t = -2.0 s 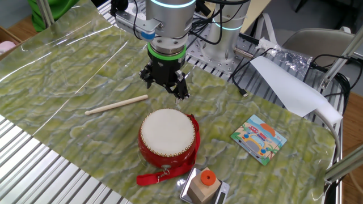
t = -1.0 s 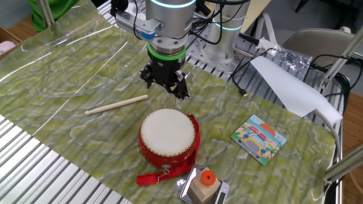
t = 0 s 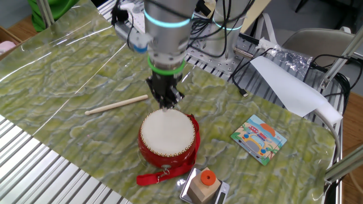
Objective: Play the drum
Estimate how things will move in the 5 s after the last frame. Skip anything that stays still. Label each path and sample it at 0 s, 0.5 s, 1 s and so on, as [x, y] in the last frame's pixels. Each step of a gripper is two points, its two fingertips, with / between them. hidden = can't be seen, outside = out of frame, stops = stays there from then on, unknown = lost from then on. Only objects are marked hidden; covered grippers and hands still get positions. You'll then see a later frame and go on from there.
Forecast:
gripper: [165, 113]/[162, 110] [164, 113]/[164, 113] [160, 117]/[160, 117] [166, 106]/[166, 106] [168, 109]/[168, 109] [171, 106]/[171, 106] [172, 104]/[172, 104] [172, 97]/[172, 97] [173, 95]/[173, 95] stops

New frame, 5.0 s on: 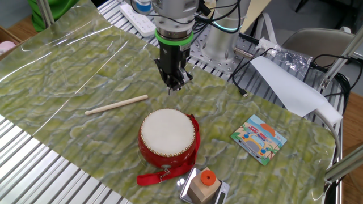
gripper: [171, 94]/[171, 94] [171, 95]/[171, 95] [171, 94]/[171, 94] [171, 94]/[171, 94] [168, 93]/[168, 93] [154, 84]/[154, 84] [149, 82]/[149, 82] stops

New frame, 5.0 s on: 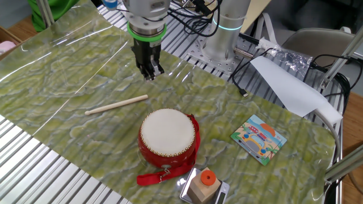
gripper: [147, 81]/[147, 81] [147, 82]/[147, 82] [147, 82]/[147, 82] [147, 81]/[147, 81] [146, 81]/[146, 81] [137, 77]/[137, 77] [128, 79]/[128, 79] [125, 79]/[125, 79] [127, 80]/[127, 80] [127, 85]/[127, 85] [126, 88]/[125, 84]

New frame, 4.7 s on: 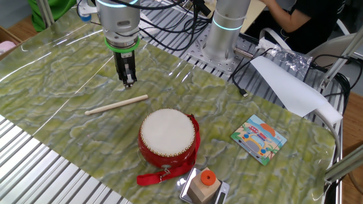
gripper: [127, 87]/[127, 87] [126, 87]/[124, 83] [128, 88]/[127, 84] [130, 90]/[129, 85] [132, 95]/[129, 84] [133, 96]/[129, 84] [132, 97]/[129, 85] [133, 97]/[130, 89] [133, 100]/[131, 92] stops

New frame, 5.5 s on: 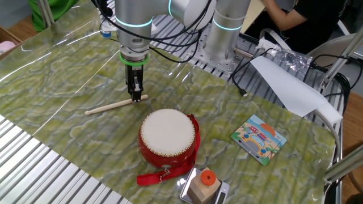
wooden drumstick: [117, 105] [116, 104] [115, 102] [114, 101] [113, 99] [113, 98] [112, 96] [113, 94] [114, 92] [115, 89] [120, 85]
gripper: [134, 103]/[132, 95] [135, 102]/[133, 95] [134, 100]/[134, 97] [133, 100]/[133, 97] [133, 98]/[132, 96] [133, 93]/[132, 91] [133, 93]/[132, 91] [132, 90]/[131, 88] [134, 88]/[133, 86] [136, 84]/[135, 82] [142, 80]/[141, 78]

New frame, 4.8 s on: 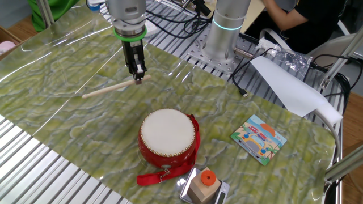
wooden drumstick: [117, 87] [125, 82] [133, 79] [145, 75] [153, 74] [157, 76] [161, 78] [160, 81] [159, 84] stops
gripper: [139, 82]/[138, 79] [147, 77]/[146, 75] [157, 74]/[156, 72] [169, 70]/[168, 68] [176, 69]/[174, 66] [183, 72]/[181, 69] [183, 72]/[181, 70] [181, 73]/[179, 70] [179, 74]/[177, 71] stops

